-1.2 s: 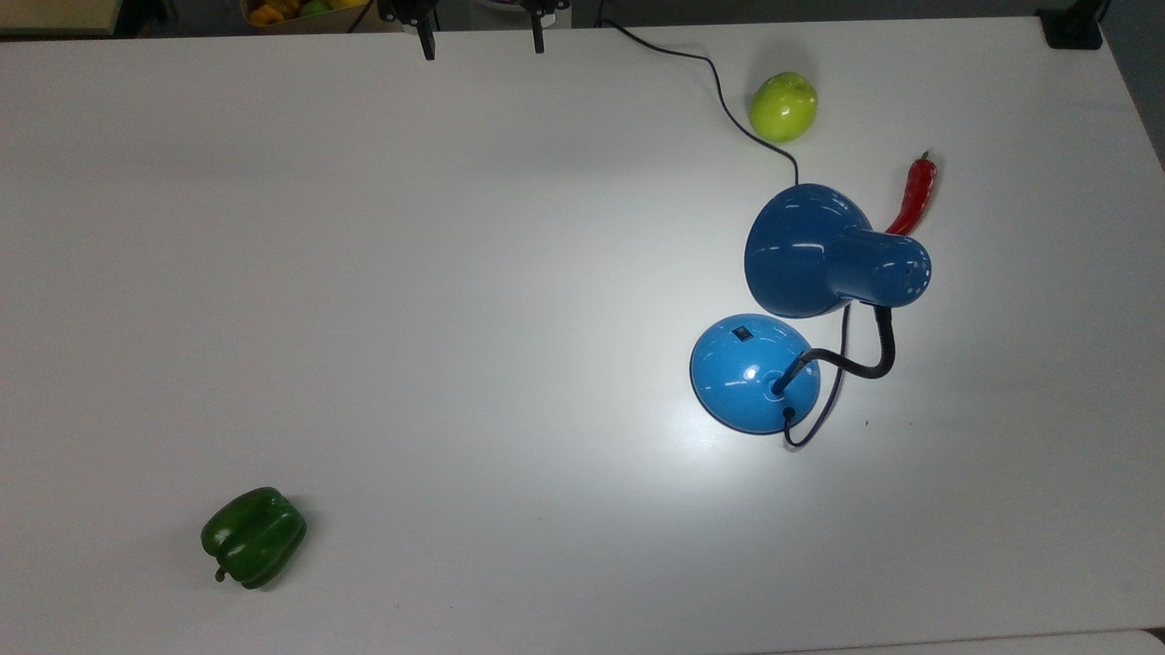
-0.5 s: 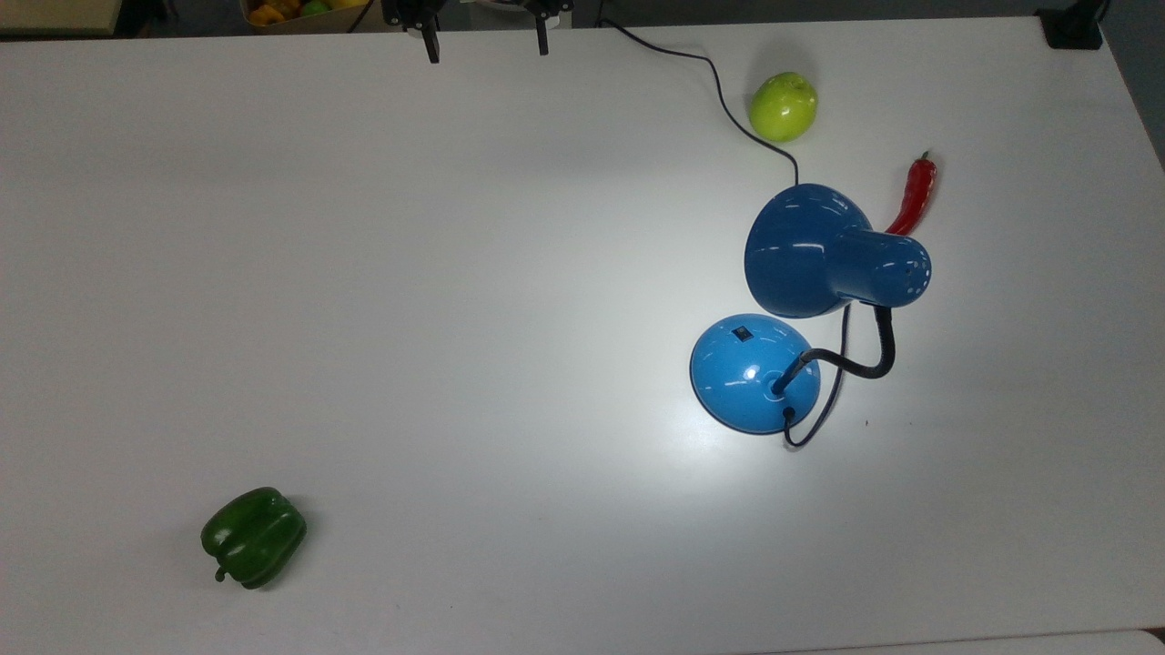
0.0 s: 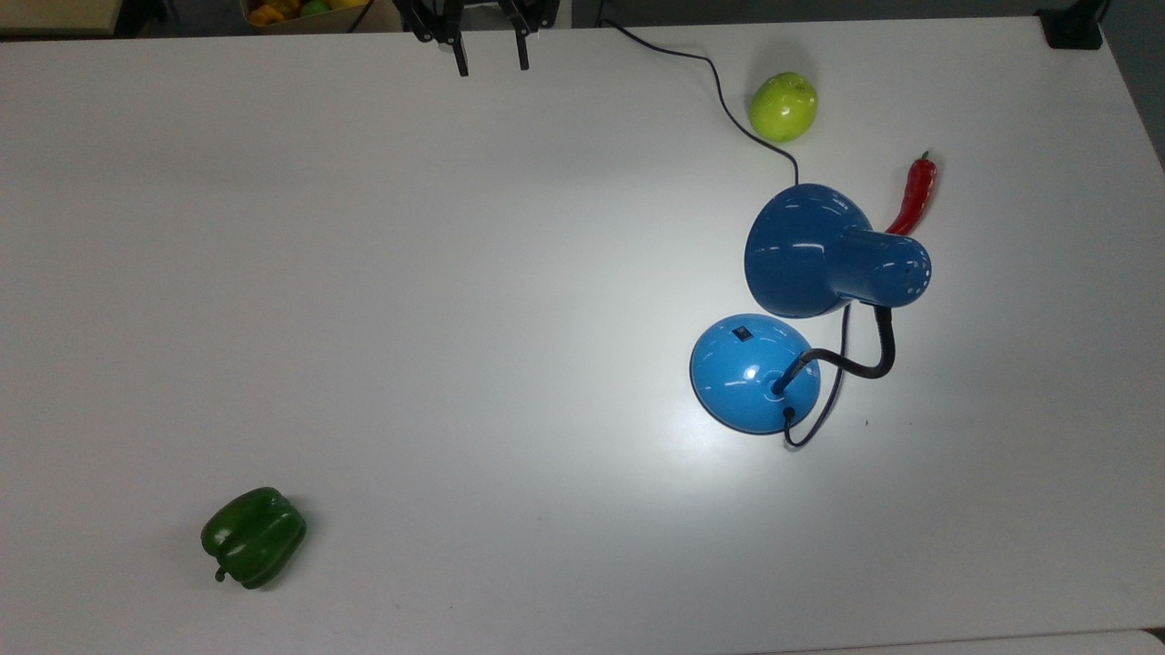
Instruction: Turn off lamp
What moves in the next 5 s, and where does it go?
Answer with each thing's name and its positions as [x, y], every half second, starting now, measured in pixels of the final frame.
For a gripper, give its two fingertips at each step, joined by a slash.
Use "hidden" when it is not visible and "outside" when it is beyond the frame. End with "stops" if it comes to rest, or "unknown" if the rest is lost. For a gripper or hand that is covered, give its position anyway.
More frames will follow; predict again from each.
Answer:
gripper: [469, 73]/[524, 68] [500, 75]/[501, 75] [527, 102]/[528, 101] [588, 151]/[588, 151] [631, 192]/[631, 192] [658, 253]/[659, 253] [697, 291]/[697, 290] [725, 308]/[725, 308] [733, 327]/[734, 327] [736, 329]/[737, 329] [745, 335]/[746, 334]

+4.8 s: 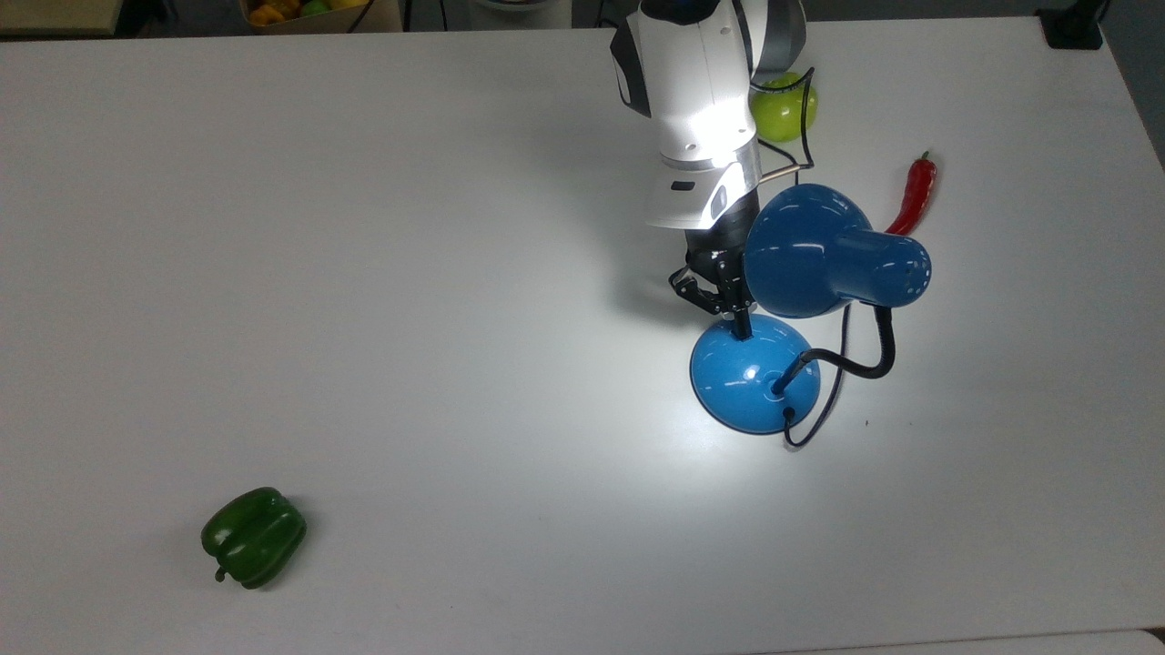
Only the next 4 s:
gripper: [742, 335]/[743, 335] [745, 335]/[746, 335] [744, 335]/[744, 334] [726, 305]/[727, 304] [667, 206]/[701, 195] [579, 85]/[664, 70] [469, 25]/[564, 27] [460, 54]/[558, 51] [473, 60]/[570, 55]

